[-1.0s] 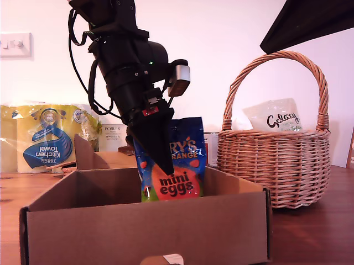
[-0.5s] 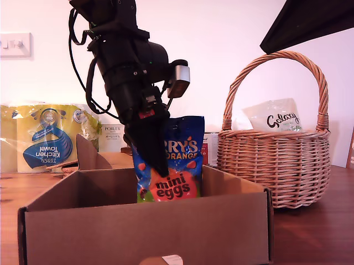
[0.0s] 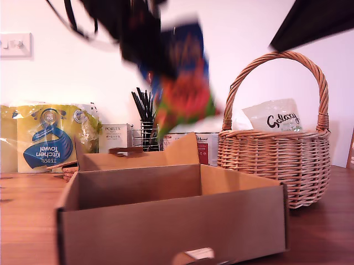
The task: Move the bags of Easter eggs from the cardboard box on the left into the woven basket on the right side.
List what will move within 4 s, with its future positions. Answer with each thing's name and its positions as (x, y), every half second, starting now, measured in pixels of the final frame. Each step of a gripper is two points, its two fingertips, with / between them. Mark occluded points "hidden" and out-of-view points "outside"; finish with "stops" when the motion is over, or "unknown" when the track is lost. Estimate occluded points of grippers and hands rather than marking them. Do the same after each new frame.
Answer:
blue Terry's mini eggs bag: (180, 79) (220, 45) (254, 77) (267, 91) (265, 116) (262, 116) stops
open cardboard box: (172, 204) (178, 203) stops
left gripper: (175, 79)/(173, 75) (213, 44)/(210, 41) (250, 86)/(248, 82) (267, 108)/(266, 103) (264, 119)/(273, 108) (244, 97)/(257, 93) (221, 92)/(231, 90) (158, 81)/(165, 79) (108, 73)/(112, 70)
right gripper: (277, 52)/(270, 45) outside outside outside outside outside (327, 13)/(321, 6) (329, 23)/(324, 17) (331, 31)/(326, 26)

